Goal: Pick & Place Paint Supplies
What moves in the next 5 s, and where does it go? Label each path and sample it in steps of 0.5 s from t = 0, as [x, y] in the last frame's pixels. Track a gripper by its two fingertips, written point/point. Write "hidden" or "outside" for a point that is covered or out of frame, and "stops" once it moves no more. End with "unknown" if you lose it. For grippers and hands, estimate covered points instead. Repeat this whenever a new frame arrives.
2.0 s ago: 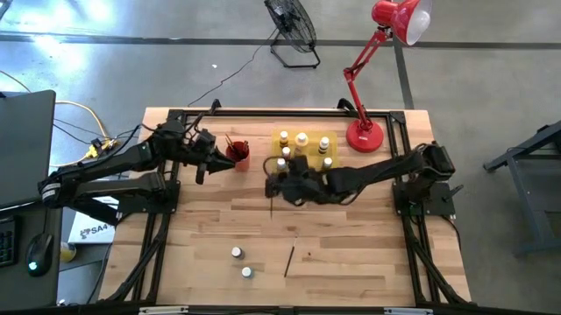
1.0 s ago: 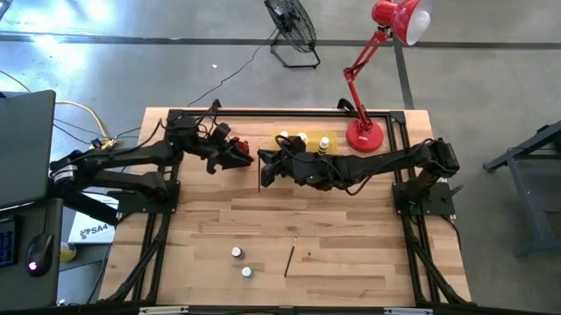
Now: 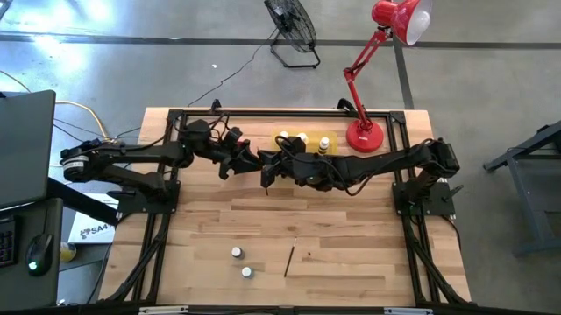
thin dark paintbrush: [261, 173] [261, 173] [256, 165] [247, 154] [238, 142] [234, 141] [234, 145] stops
robot's left gripper: [265, 165]/[262, 169] [265, 164]/[264, 166] [264, 166]/[264, 166] [261, 160]/[261, 160] [239, 134]/[239, 134] [231, 135]/[231, 135] [232, 142]/[233, 143] [232, 140]/[233, 144] [235, 137]/[234, 140] [231, 132]/[231, 133] [231, 132]/[231, 133]
robot's right gripper: [260, 151]/[260, 151] [259, 152]/[260, 152] [255, 155]/[256, 154] [260, 155]/[263, 150] [271, 163]/[274, 157] [271, 160]/[275, 154] [272, 156]/[277, 150] [272, 156]/[277, 151] [271, 155]/[275, 150] [284, 184]/[289, 184] [289, 219]/[296, 221]

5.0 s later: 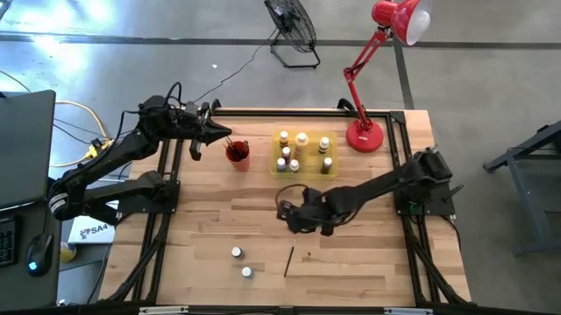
dark paintbrush with pale tip: [290, 257] [290, 257] [290, 257] [289, 257] [289, 255] [289, 252] [281, 226] [275, 207] [260, 185] [259, 179] [258, 180]
robot's left gripper: [231, 132]/[231, 133] [231, 131]/[231, 132] [231, 131]/[231, 132] [232, 132]/[231, 132] [232, 132]/[231, 132] [231, 132]/[231, 132] [231, 132]/[231, 133] [231, 146]/[231, 147] [232, 160]/[229, 164] [249, 174]/[246, 178] [259, 178]/[256, 183]
robot's right gripper: [289, 219]/[296, 221] [295, 240]/[302, 242] [292, 236]/[299, 239] [291, 240]/[295, 241] [296, 240]/[296, 240] [295, 235]/[295, 235] [286, 214]/[286, 214] [283, 197]/[283, 197] [265, 177]/[265, 177] [263, 171]/[263, 171] [263, 172]/[263, 172]

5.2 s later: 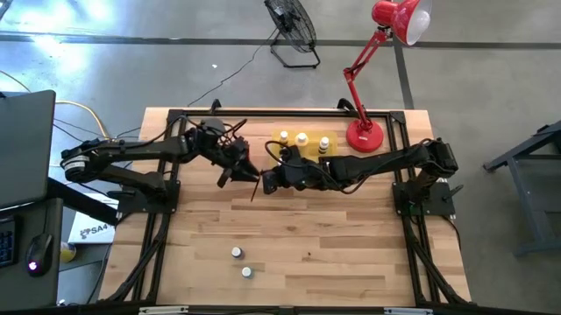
dark paintbrush with pale tip: [258, 181] [258, 181] [258, 181] [257, 184] [254, 178] [237, 140] [237, 143] stops
robot's left gripper: [260, 176]/[258, 181] [263, 177]/[261, 182] [268, 178]/[266, 182] [266, 182]/[265, 182] [261, 174]/[261, 175] [241, 131]/[241, 131] [244, 135]/[244, 135] [243, 138]/[244, 139] [246, 123]/[248, 129] [225, 130]/[225, 132] [203, 157]/[203, 158]
robot's right gripper: [262, 173]/[262, 173] [262, 173]/[262, 173] [262, 173]/[262, 173] [259, 174]/[259, 174] [262, 164]/[263, 163] [272, 167]/[273, 165] [271, 166]/[273, 164] [272, 163]/[273, 161] [272, 164]/[273, 162] [272, 174]/[273, 172] [272, 185]/[273, 183]

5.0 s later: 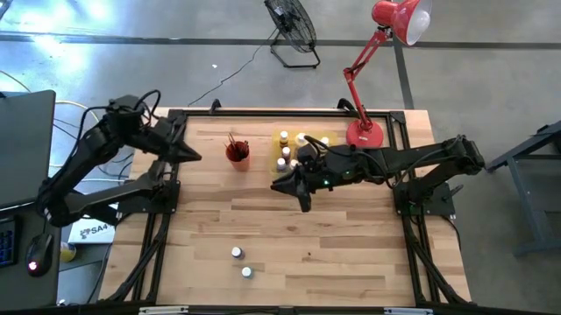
robot's left gripper: [203, 157]/[203, 158] [187, 161]/[187, 161] [210, 124]/[210, 124] [240, 153]/[240, 153] [224, 215]/[224, 215] [229, 231]/[223, 239] [235, 241]/[227, 252] [240, 240]/[232, 251] [239, 245]/[231, 256] [243, 247]/[235, 258] [242, 251]/[235, 261]
robot's right gripper: [272, 185]/[273, 183] [273, 190]/[273, 188] [272, 189]/[272, 186] [280, 208]/[279, 206] [290, 211]/[289, 209] [289, 207]/[288, 205] [291, 209]/[290, 206] [294, 211]/[293, 208] stops

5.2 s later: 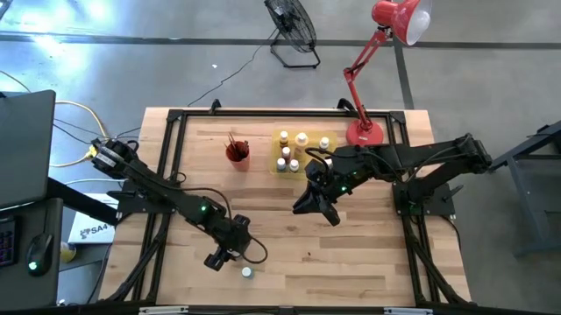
dark paint bottle with white cap: [238, 253] [238, 253] [238, 253] [237, 253] [236, 244] [240, 220] [259, 190] [275, 162] [285, 139] [278, 132] [276, 138]
robot's left gripper: [242, 251]/[235, 262] [243, 249]/[236, 260] [242, 251]/[238, 258] [242, 251]/[238, 258] [237, 245]/[233, 252] [245, 219]/[243, 225] [265, 173]/[264, 181] [286, 165]/[285, 172] [289, 132]/[290, 139] [280, 124]/[282, 130] [278, 130]/[280, 136]
robot's right gripper: [295, 211]/[294, 208] [294, 211]/[294, 208] [295, 211]/[294, 208] [295, 211]/[294, 209] [301, 223]/[300, 221] [308, 237]/[307, 234] [322, 242]/[322, 241] [346, 201]/[346, 200] [343, 201]/[343, 201] [340, 186]/[340, 186] [341, 182]/[341, 182]

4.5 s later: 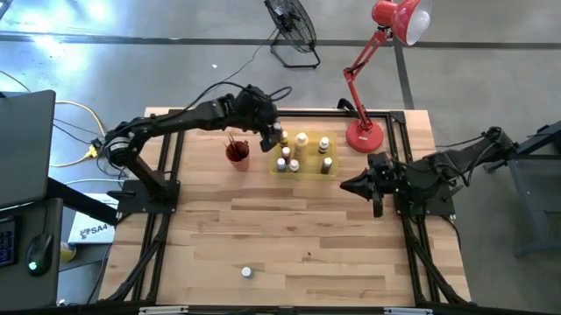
dark paint bottle with white cap: [278, 132] [276, 138] [277, 142] [277, 146] stops
robot's left gripper: [280, 124]/[282, 130] [278, 130]/[280, 136] [281, 135]/[283, 141] [282, 142]/[284, 147] [281, 142]/[283, 149] [282, 134]/[286, 145] [275, 129]/[279, 140] [289, 138]/[289, 149] [258, 168]/[256, 176] [241, 220]/[237, 229] [236, 258]/[229, 264]

